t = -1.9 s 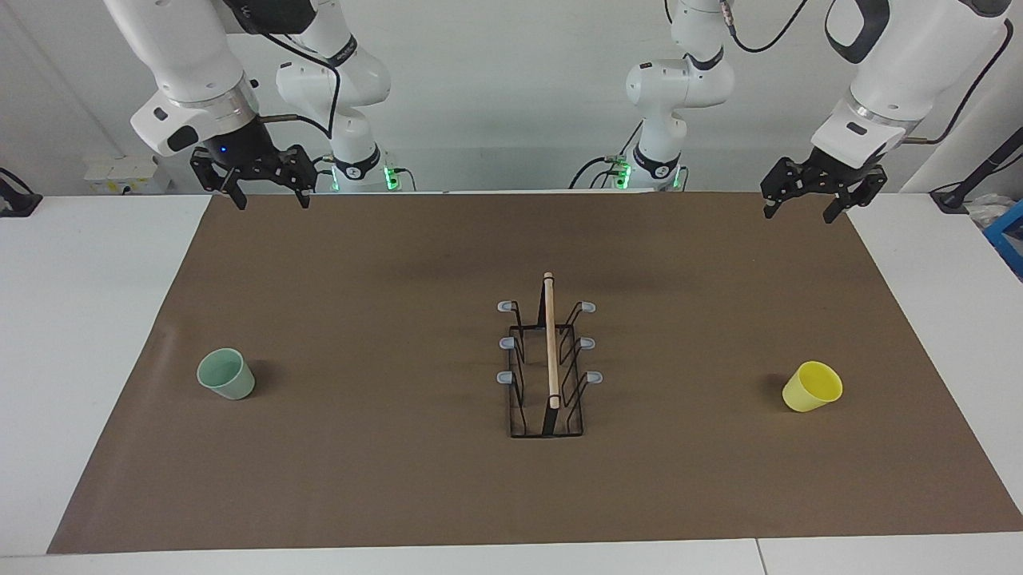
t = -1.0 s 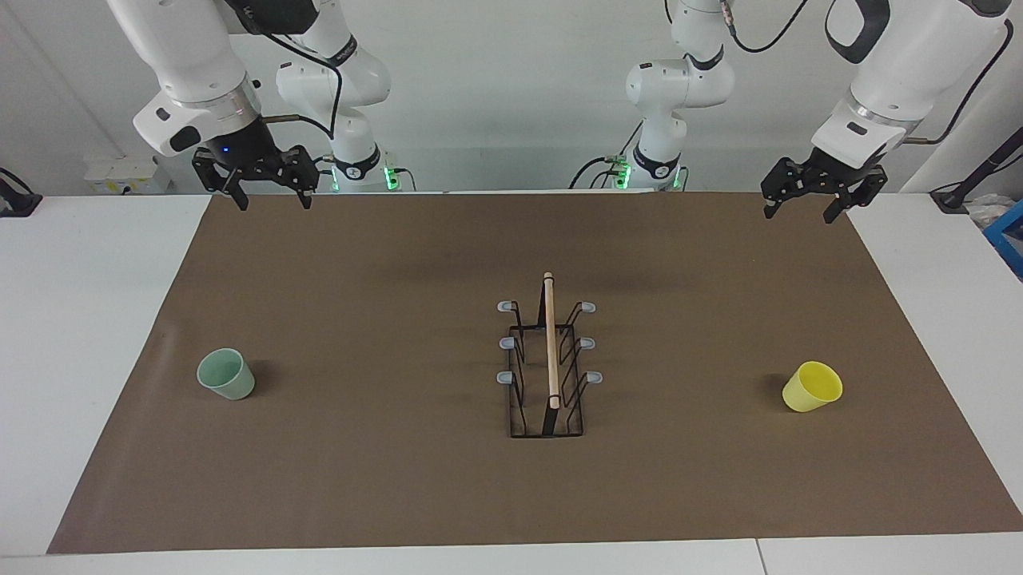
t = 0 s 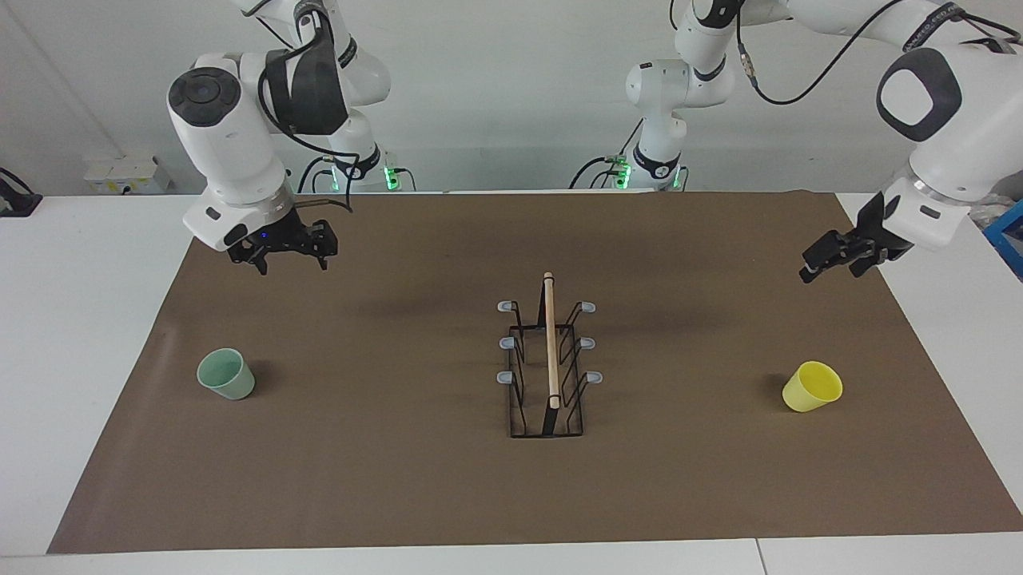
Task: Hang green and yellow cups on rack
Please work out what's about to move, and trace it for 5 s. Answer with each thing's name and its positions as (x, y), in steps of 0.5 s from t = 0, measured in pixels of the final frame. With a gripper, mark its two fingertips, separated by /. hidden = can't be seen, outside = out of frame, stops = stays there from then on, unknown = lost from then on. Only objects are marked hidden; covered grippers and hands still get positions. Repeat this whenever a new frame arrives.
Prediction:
yellow cup: (812, 387) (812, 387) (812, 387) (812, 387) (812, 387) (812, 387) (811, 388) (804, 385) (817, 369) (833, 346) (826, 311)
robot's left gripper: (807, 276)/(854, 270) (829, 326)/(848, 298) (851, 380)/(839, 338) (868, 406)/(839, 363) (850, 401)/(816, 362) (836, 400)/(798, 366) (825, 411)/(783, 380) (809, 410)/(776, 386) (844, 402)/(808, 380) (847, 378)/(813, 356) (837, 334)/(811, 314)
robot's right gripper: (266, 269)/(322, 265) (232, 292)/(286, 276) (234, 323)/(277, 299) (223, 330)/(243, 292) (255, 363)/(260, 323) (268, 387)/(262, 348) (229, 392)/(228, 354) (228, 390)/(229, 353) (218, 394)/(218, 357) (215, 392)/(214, 365) (235, 372)/(244, 344)

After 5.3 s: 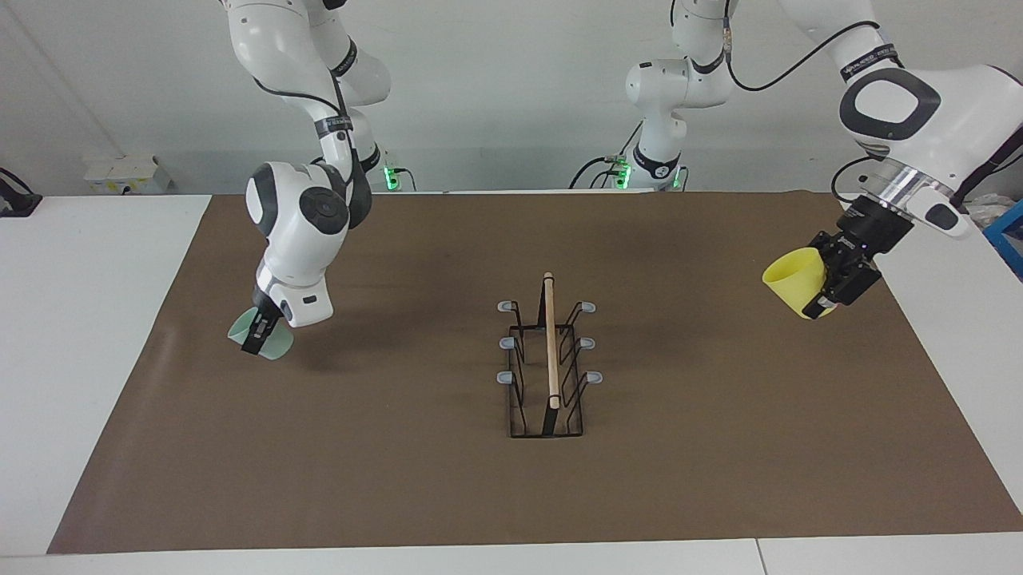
green cup: (261, 334) (306, 295) (324, 274) (324, 246) (371, 219) (423, 233) (464, 258) (482, 272) (497, 284) (506, 294) (510, 297)
yellow cup: (801, 281) (740, 271) (697, 276) (651, 289) (631, 294) (614, 306) (608, 315) (604, 324) (595, 320) (586, 310) (579, 314)
robot's left gripper: (810, 314)/(795, 296) (735, 295)/(742, 282) (674, 307)/(691, 299) (637, 309)/(663, 307) (618, 309)/(646, 312) (602, 322)/(628, 326) (597, 332)/(623, 336) (593, 340)/(620, 343) (580, 332)/(607, 333) (575, 317)/(603, 316) (567, 309)/(606, 306)
robot's right gripper: (249, 349)/(263, 323) (299, 308)/(316, 282) (313, 282)/(335, 255) (330, 265)/(351, 233) (372, 244)/(393, 212) (427, 258)/(448, 228) (473, 274)/(493, 244) (480, 292)/(501, 265) (497, 306)/(517, 279) (501, 317)/(522, 291) (508, 318)/(530, 292)

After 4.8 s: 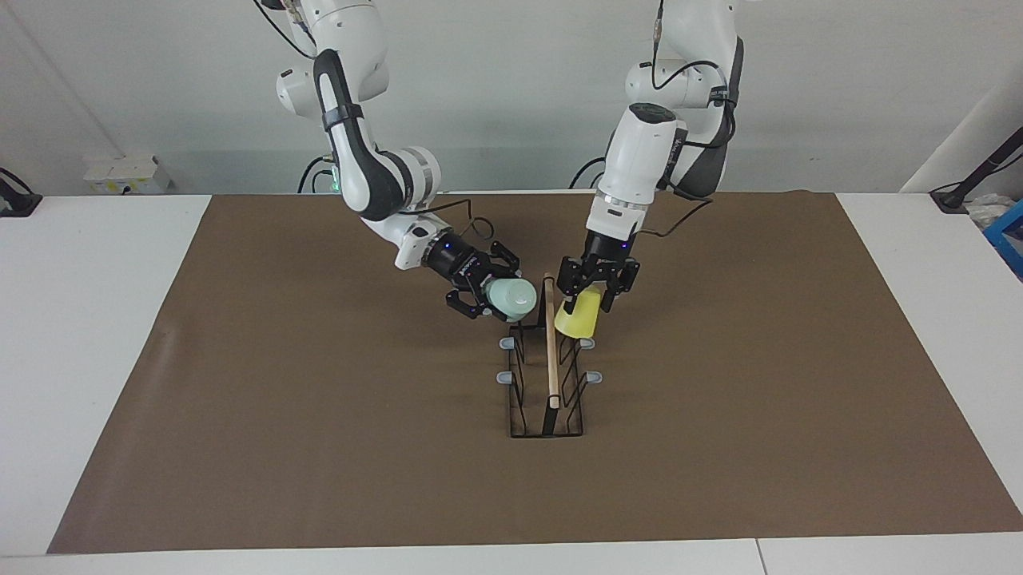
green cup: (510, 297) (510, 297) (515, 297) (513, 299) (505, 311) (505, 312) stops
robot's left gripper: (571, 313)/(603, 312) (573, 301)/(616, 297) (652, 297)/(701, 294) (740, 277)/(795, 277) (775, 242)/(834, 245) (775, 222)/(833, 226) (777, 220)/(835, 223) (777, 219)/(835, 223) (772, 219)/(829, 224) stops
robot's right gripper: (508, 318)/(529, 292) (508, 319)/(529, 293) (513, 317)/(533, 292) (513, 318)/(532, 292) (504, 330)/(523, 305) (500, 332)/(524, 301) (492, 336)/(521, 302) (486, 339)/(513, 306) (459, 349)/(486, 317) (417, 351)/(443, 322) (356, 360)/(376, 332)

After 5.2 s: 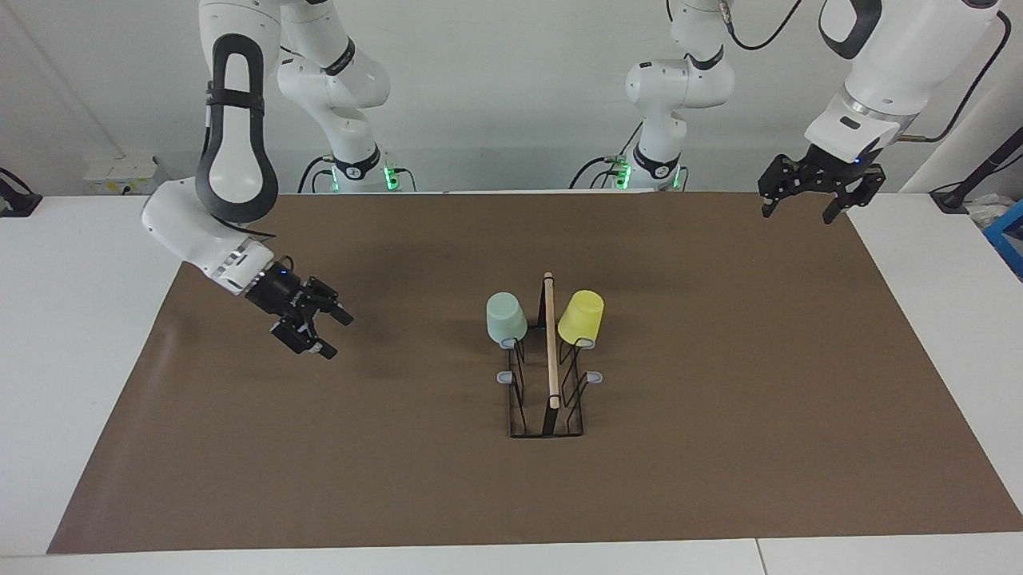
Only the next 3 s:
robot's right gripper: (338, 355)/(352, 325) (268, 318)/(288, 277) (244, 286)/(288, 250) (272, 251)/(323, 227) (268, 240)/(320, 221) (247, 239)/(302, 225) (249, 237)/(306, 228)

